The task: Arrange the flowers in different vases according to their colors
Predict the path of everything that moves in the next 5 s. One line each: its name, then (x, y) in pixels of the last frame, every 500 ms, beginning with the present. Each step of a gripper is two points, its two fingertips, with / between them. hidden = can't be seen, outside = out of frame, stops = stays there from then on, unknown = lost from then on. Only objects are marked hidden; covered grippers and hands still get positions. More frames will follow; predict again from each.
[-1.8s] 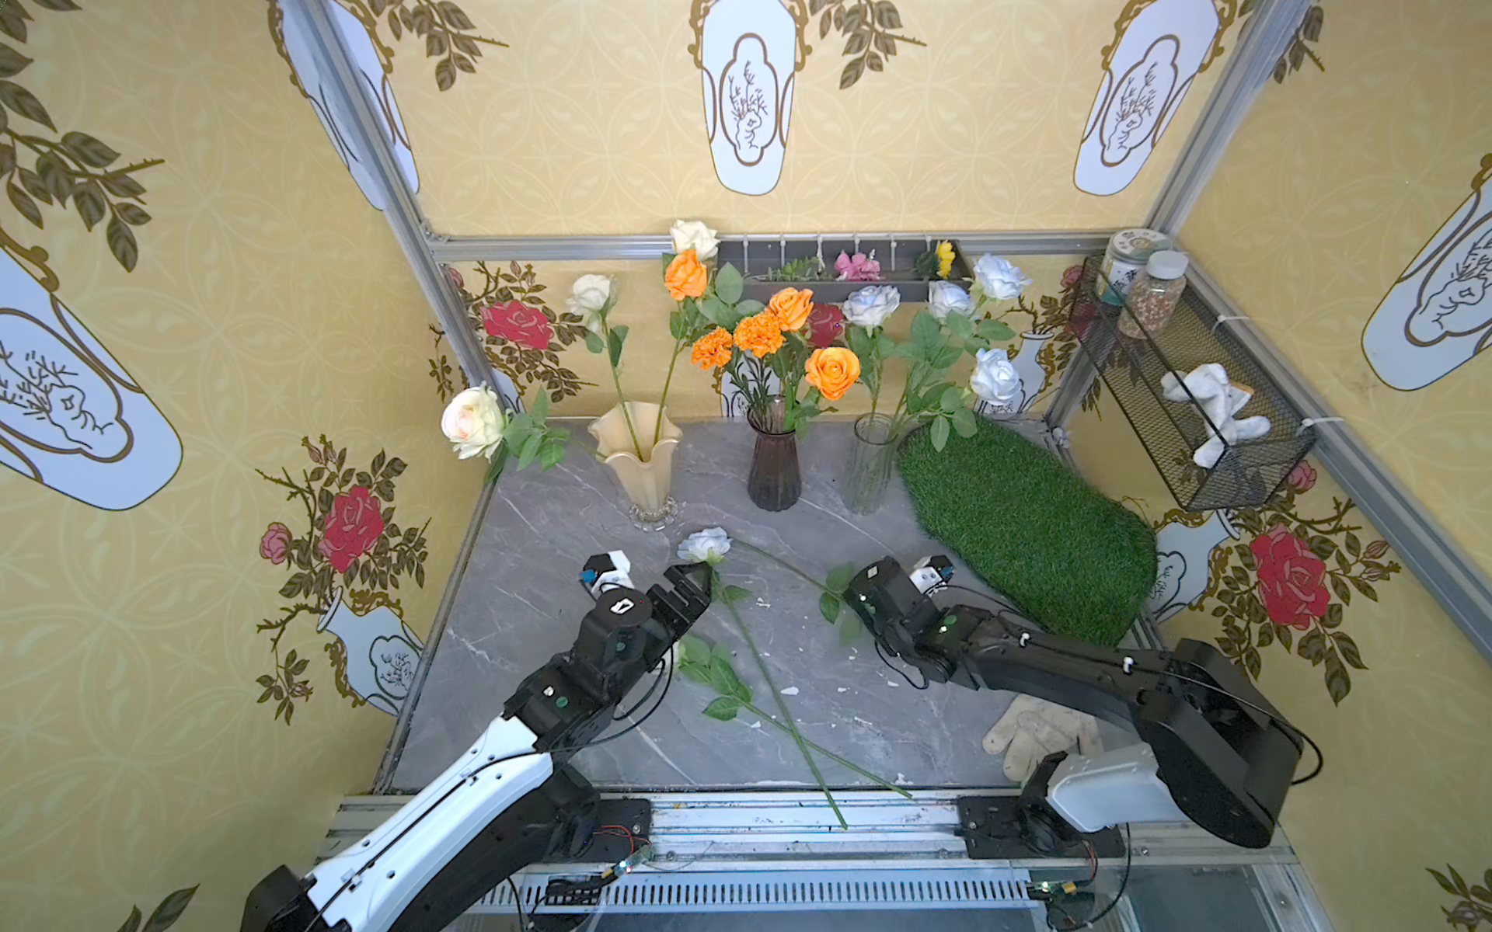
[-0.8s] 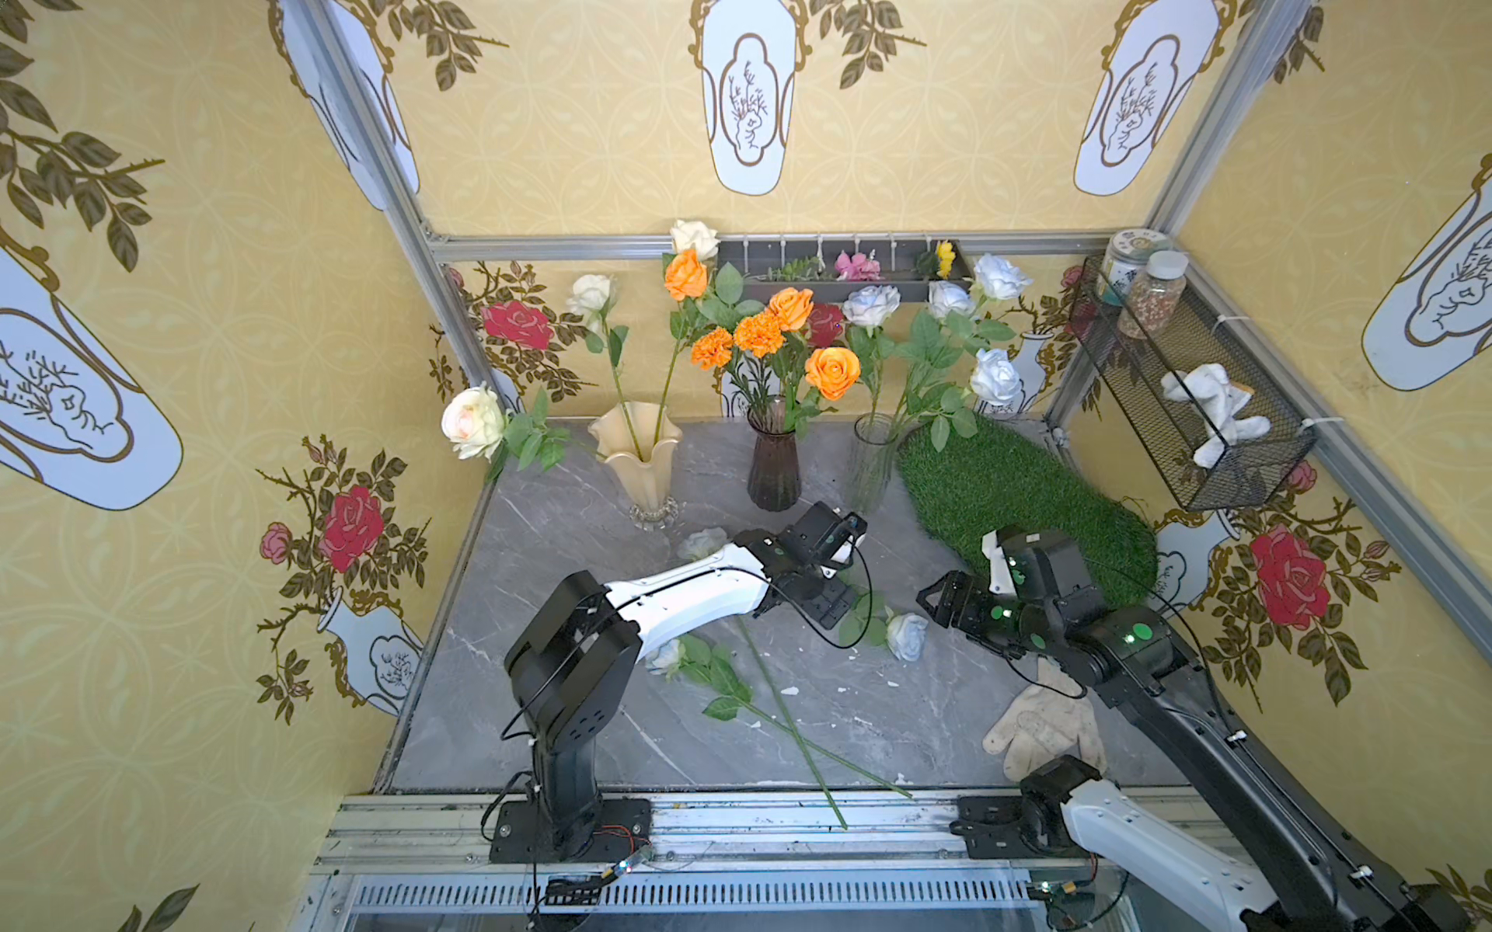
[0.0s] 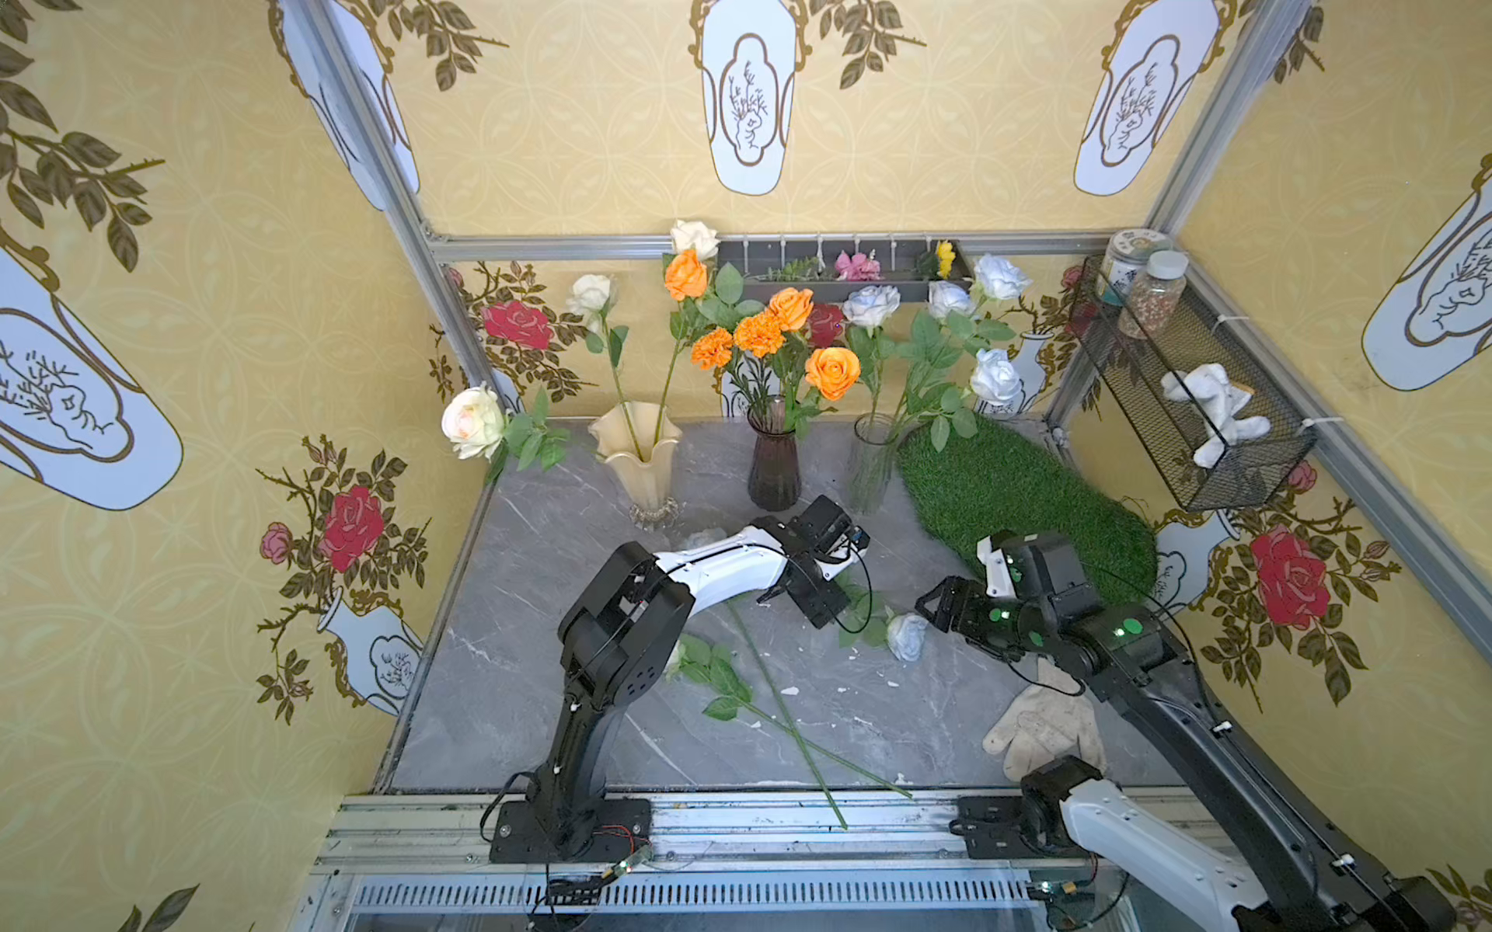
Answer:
pale blue rose: (849, 603) (858, 602) (863, 589) (863, 566) (883, 519) (897, 411) (907, 301) (900, 259) (892, 276) (890, 307) (896, 347)
robot's left gripper: (807, 578)/(836, 613) (821, 576)/(846, 605) (842, 586)/(849, 594) (851, 575)/(853, 577) (868, 538)/(871, 540) (875, 452)/(878, 454) (915, 335)/(919, 336) (897, 277)/(901, 278) (880, 288)/(883, 289) (900, 329)/(903, 330) (883, 312)/(946, 337)
robot's right gripper: (918, 604)/(957, 624) (918, 603)/(957, 623) (922, 599)/(960, 620) (929, 588)/(967, 609) (943, 571)/(981, 593) (968, 537)/(1013, 562) (981, 532)/(1024, 553) (968, 533)/(1013, 555) (956, 528)/(1001, 549) stops

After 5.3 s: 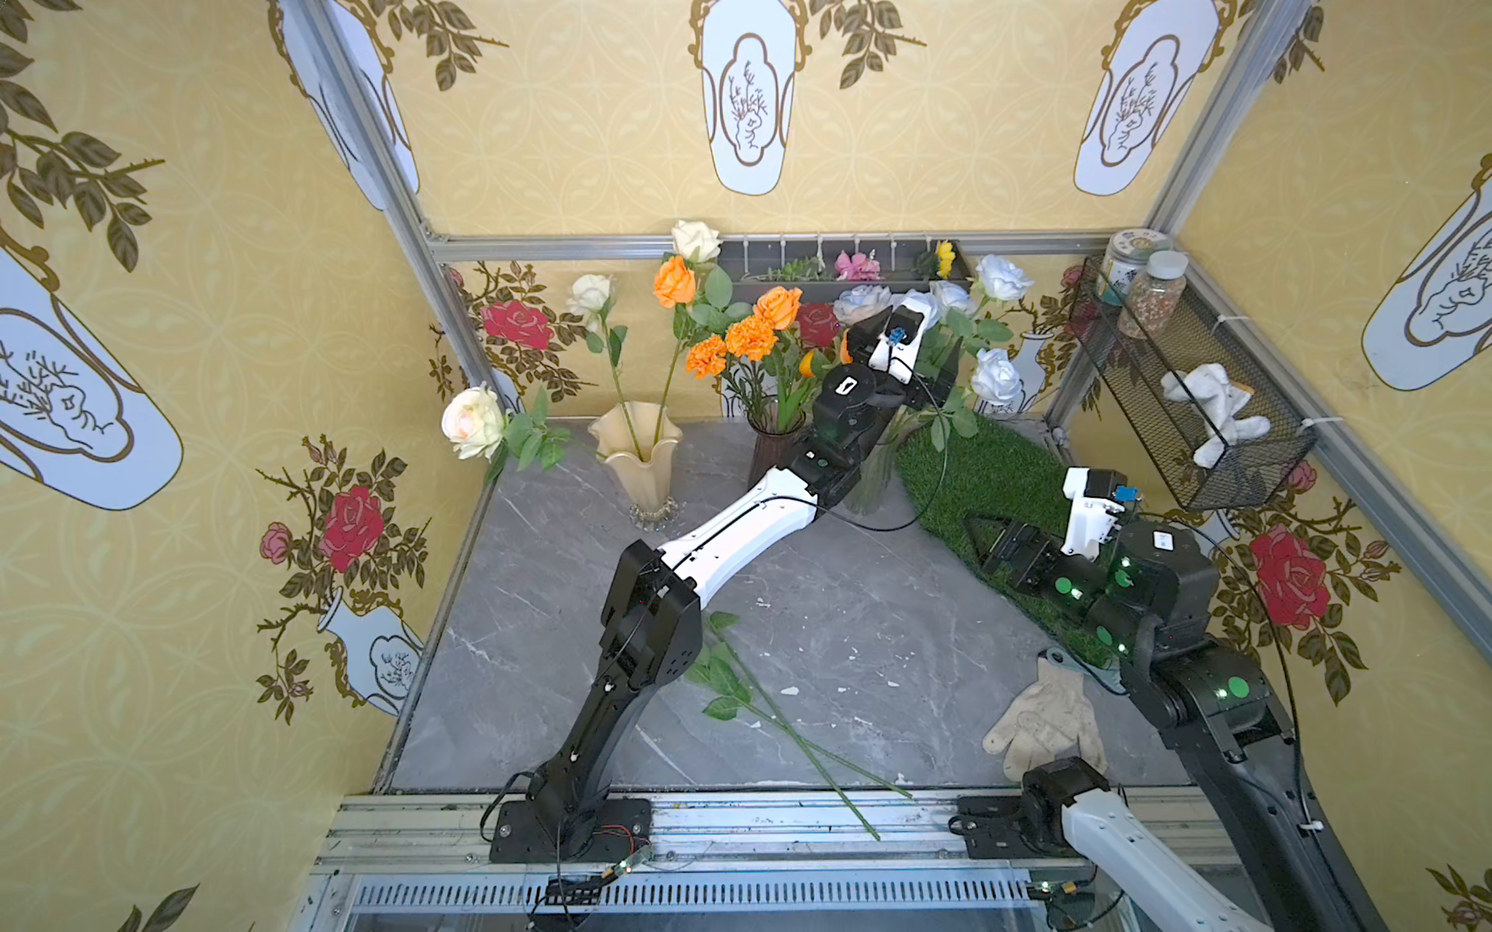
pale blue rose: (744, 666) (744, 666) (744, 666) (744, 666) (744, 666) (752, 660) (771, 618) (800, 545) (951, 317) (1044, 210) (983, 244)
robot's left gripper: (893, 306)/(960, 335) (876, 291)/(957, 324) (671, 440)/(752, 440) (631, 598)/(678, 574) (634, 617)/(674, 586) (638, 616)/(680, 586) (640, 613)/(682, 583) (639, 613)/(681, 582) (640, 613)/(683, 583) stops
robot's right gripper: (965, 514)/(1012, 531) (944, 527)/(991, 545) (833, 630)/(882, 630) (761, 682)/(790, 672) (760, 696)/(778, 689) (755, 686)/(761, 683) (774, 646)/(776, 644) (817, 593)/(820, 591) (917, 415)/(920, 414) (974, 302)/(978, 302) (934, 313)/(938, 313)

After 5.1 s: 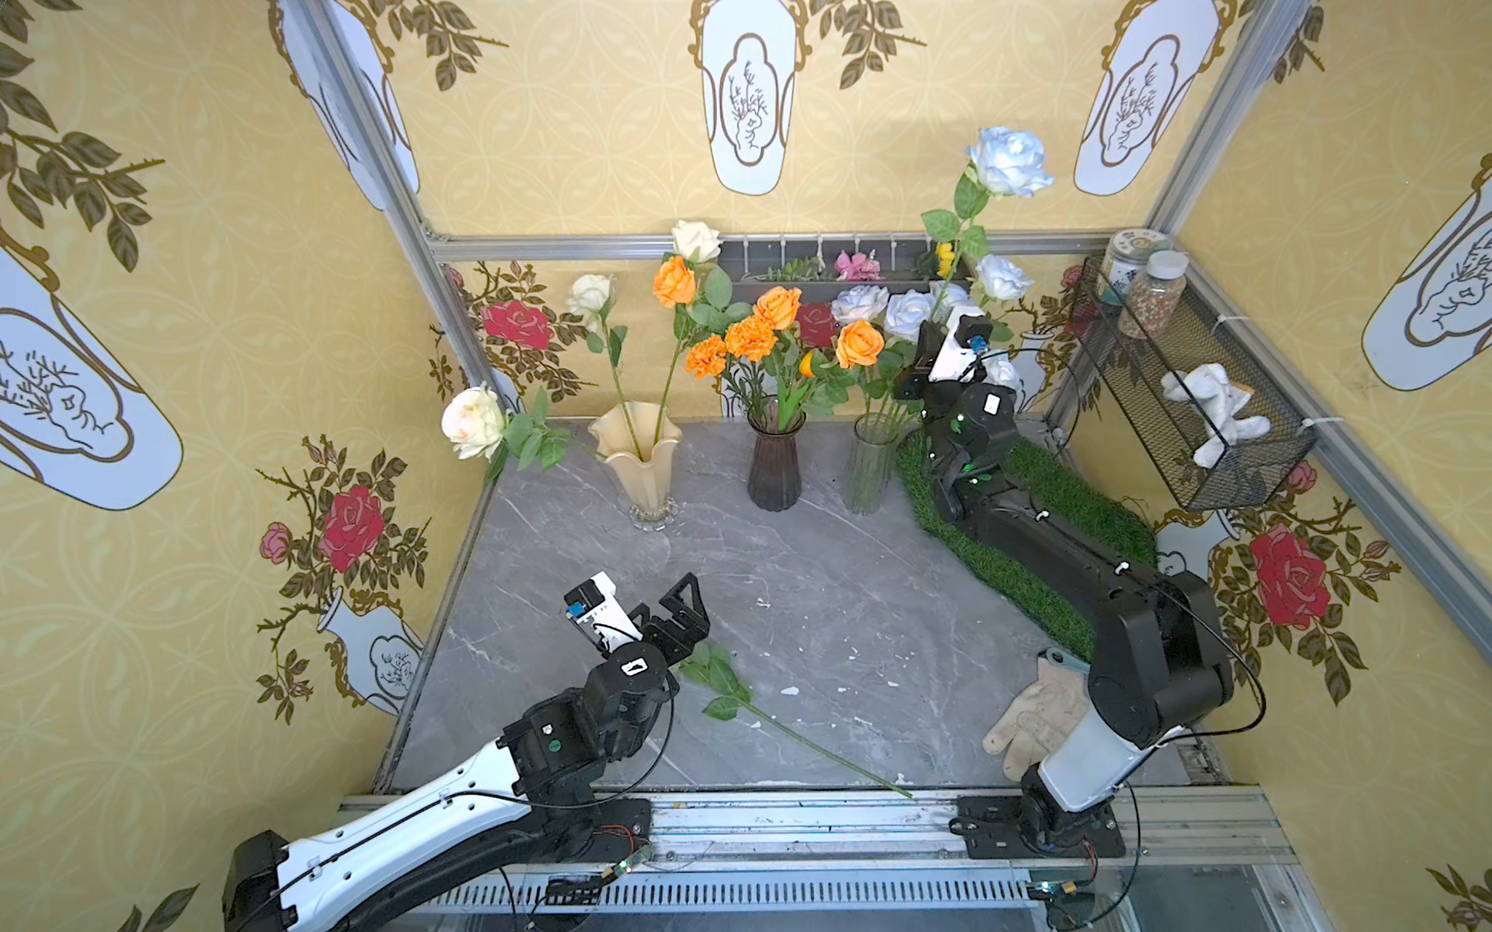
pale blue rose: (965, 256) (947, 340) stops
pale blue rose: (744, 701) (744, 701) (744, 701) (744, 701) (744, 701) (744, 701) (749, 696) (784, 643) (858, 477) (959, 349) (974, 316)
robot's left gripper: (648, 605)/(694, 577) (648, 603)/(693, 574) (645, 602)/(689, 574) (634, 613)/(671, 581) (616, 630)/(646, 595) (615, 633)/(644, 597) (610, 635)/(637, 599) (609, 638)/(636, 602) (623, 630)/(656, 595) (637, 616)/(678, 583) (636, 610)/(676, 578)
robot's right gripper: (926, 322)/(929, 322) (893, 320)/(952, 323) (916, 305)/(975, 313) (805, 602)/(849, 584) (755, 717)/(787, 691) (748, 729)/(767, 715) (756, 710)/(757, 709) (782, 669)/(785, 667) (814, 522)/(817, 520) (948, 343)/(952, 343) (926, 328)/(929, 328)

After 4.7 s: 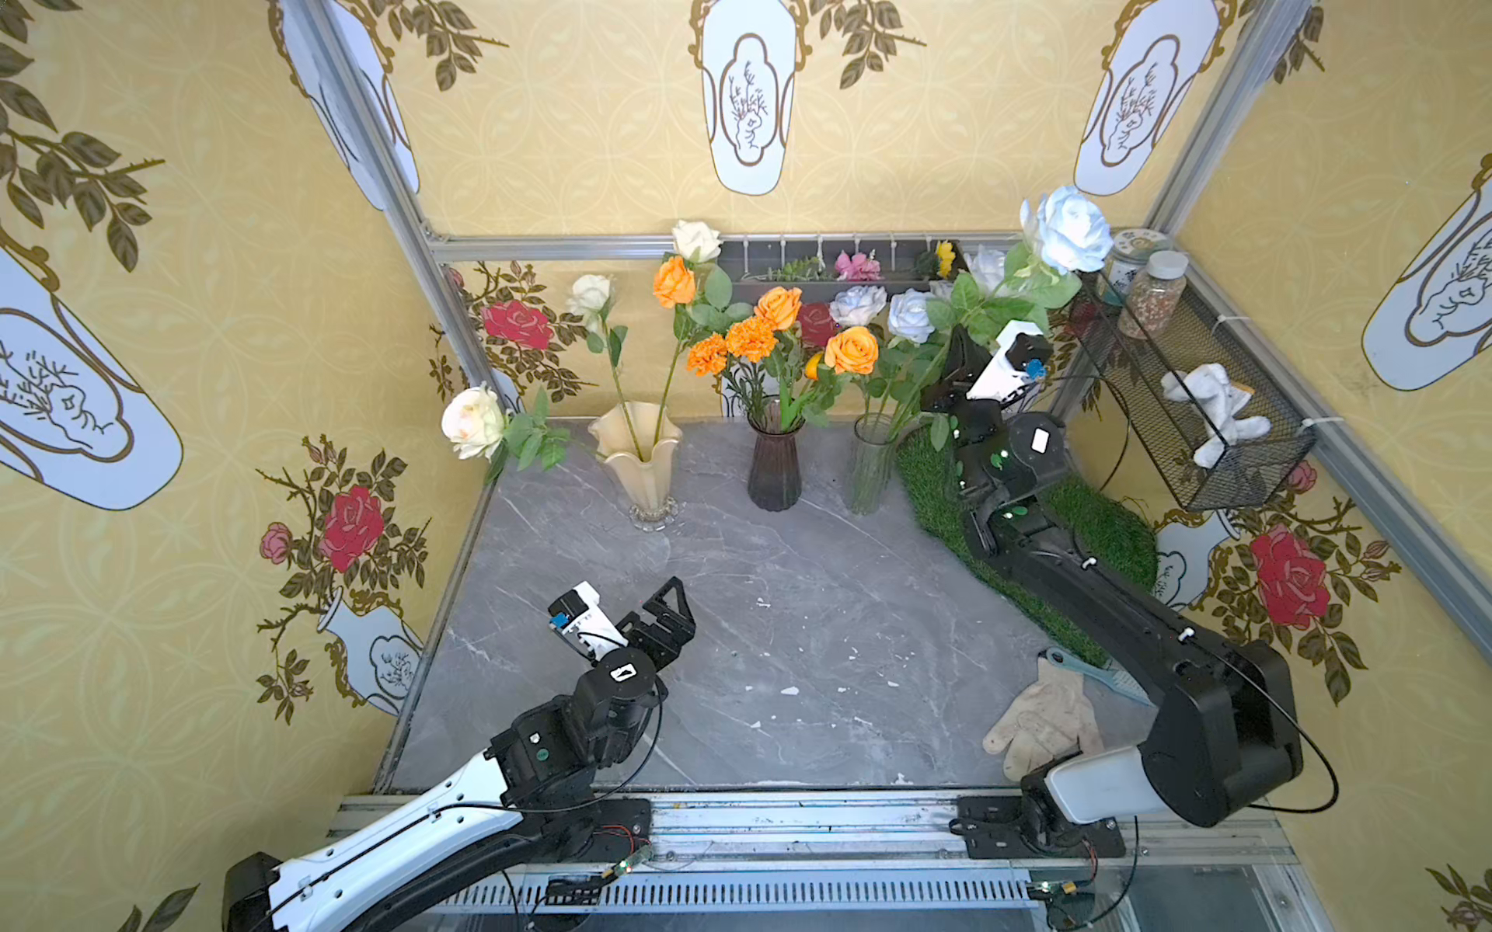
pale blue rose: (1007, 308) (951, 322) (932, 358) (903, 401) (896, 419) stops
robot's left gripper: (638, 613)/(679, 581) (635, 610)/(675, 577) (635, 609)/(675, 576) (637, 608)/(677, 576) (635, 611)/(671, 579) (644, 614)/(682, 583) (640, 597)/(687, 565) (556, 570)/(616, 541) (549, 553)/(611, 529) (559, 568)/(621, 555) (532, 573)/(593, 549)
robot's right gripper: (958, 327)/(961, 327) (914, 341)/(917, 341) (901, 355)/(913, 356) (890, 326)/(957, 332) (931, 330)/(1006, 333) (958, 525)/(1029, 525) (981, 565)/(1053, 577) (982, 573)/(1047, 589) (975, 573)/(1040, 584) (973, 570)/(1035, 578) (962, 564)/(1022, 569)

